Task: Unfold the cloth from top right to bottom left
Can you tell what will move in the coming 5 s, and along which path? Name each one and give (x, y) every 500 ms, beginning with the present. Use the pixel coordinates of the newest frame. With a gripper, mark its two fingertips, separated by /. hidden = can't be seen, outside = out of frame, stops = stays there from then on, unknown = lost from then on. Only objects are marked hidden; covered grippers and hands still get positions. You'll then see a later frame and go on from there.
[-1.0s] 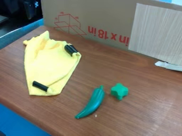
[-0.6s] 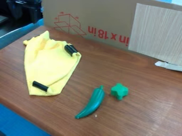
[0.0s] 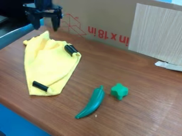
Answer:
yellow cloth with black tabs: (49, 64) (49, 64) (49, 64) (49, 64) (48, 64) (48, 63) (49, 62) (46, 58) (39, 58) (31, 58) (26, 58)
black robot gripper: (37, 29)/(55, 31) (45, 38)/(63, 38) (52, 45)/(70, 45) (59, 51)/(76, 52) (62, 50)/(73, 50) (61, 44)/(65, 44) (46, 28)/(50, 29) (20, 20)/(24, 21) (12, 23)/(16, 22) (5, 25)/(9, 24) (1, 26)/(5, 25)

